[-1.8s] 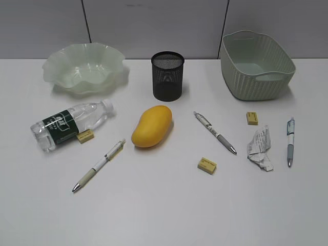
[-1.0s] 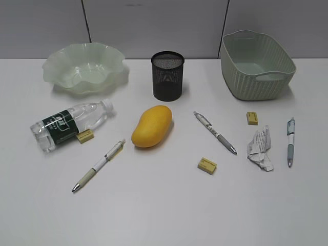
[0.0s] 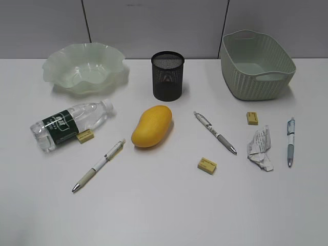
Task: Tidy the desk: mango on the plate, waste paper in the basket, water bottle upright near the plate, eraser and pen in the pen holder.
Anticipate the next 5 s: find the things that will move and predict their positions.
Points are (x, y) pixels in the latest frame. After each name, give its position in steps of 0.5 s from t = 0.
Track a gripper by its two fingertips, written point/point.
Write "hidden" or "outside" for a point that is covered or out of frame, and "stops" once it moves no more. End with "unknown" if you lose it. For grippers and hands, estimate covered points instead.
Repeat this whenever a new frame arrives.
yellow mango: (152, 126) (152, 126) (152, 126) (152, 126) (152, 126) (152, 126) (148, 119) (135, 98) (117, 77) (86, 54) (76, 48)
robot's left gripper: outside outside (59, 103)/(80, 113) (122, 108)/(141, 120) (132, 120)/(157, 134) (131, 126)/(155, 138) (136, 131)/(158, 142) (136, 125)/(155, 135) (83, 75)/(106, 81) (54, 50)/(77, 52) (71, 64)/(91, 66)

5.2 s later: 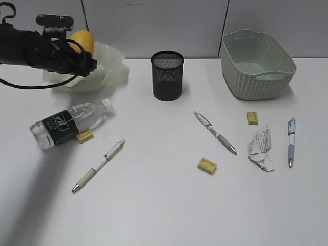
yellow mango: (78, 50) (85, 71) stops
robot's left gripper: (72, 65)/(93, 67) (71, 63)/(93, 66) (53, 61)/(78, 64) (19, 101)/(44, 104) outside/(17, 57) outside outside outside outside stops
robot's right gripper: outside outside outside outside outside outside outside outside outside (280, 111)/(310, 114) (253, 125)/(281, 130)

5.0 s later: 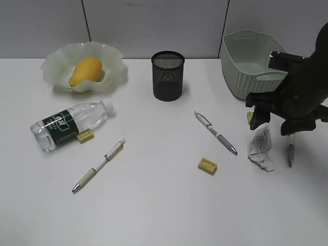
crumpled waste paper: (260, 149) (261, 148) (273, 138) (285, 44) (276, 1) (257, 42) (251, 71) (254, 72) stops
robot's right gripper: (253, 125)/(281, 130) (252, 138)/(271, 142) (265, 128)/(268, 128) (275, 27)/(278, 27) outside (248, 29)/(254, 28) (241, 28)/(266, 25) (272, 47)/(302, 44) (288, 56)/(321, 55) outside outside

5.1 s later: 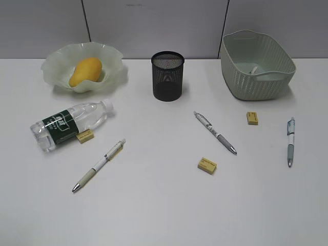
water bottle with green label: (72, 125) (72, 125) (72, 125) (72, 125) (72, 125) (72, 125) (71, 125) (69, 121) (67, 112) (54, 88) (31, 68)
robot's left gripper: outside outside outside (3, 101)/(31, 110) (43, 91)/(65, 104) (63, 108)/(80, 121) (64, 119)/(79, 132) (64, 120)/(77, 131) (62, 110)/(76, 121) (56, 89)/(74, 94) (23, 70)/(45, 72)

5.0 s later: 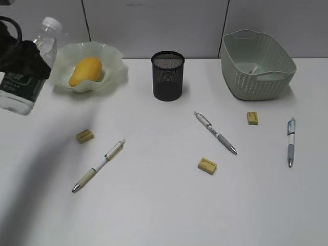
water bottle with green label: (31, 68) (3, 82) (10, 75) (27, 82) (40, 88) stops
robot's left gripper: (23, 70)/(45, 72) outside/(9, 77) outside/(20, 71) (29, 84)/(51, 82) (32, 93)/(54, 91) (32, 94)/(56, 92) (33, 112)/(58, 110) (28, 116)/(55, 118) outside/(8, 119) outside outside

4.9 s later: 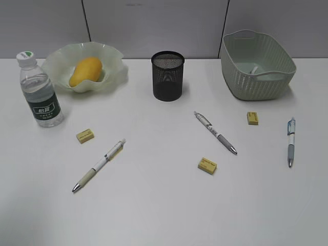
blue and white pen: (291, 142) (291, 142) (291, 142) (291, 142) (293, 143) (294, 142) (298, 132) (300, 102) (244, 28) (188, 19) (173, 34)
robot's right gripper: outside (315, 127)/outside (292, 119)/(320, 121) (286, 134)/(309, 138) (289, 139)/(301, 141) (291, 140)/(300, 141) (292, 146)/(298, 146) (298, 101)/(304, 102) (243, 12)/(248, 12) (182, 14)/(187, 13) (170, 40)/(175, 39)

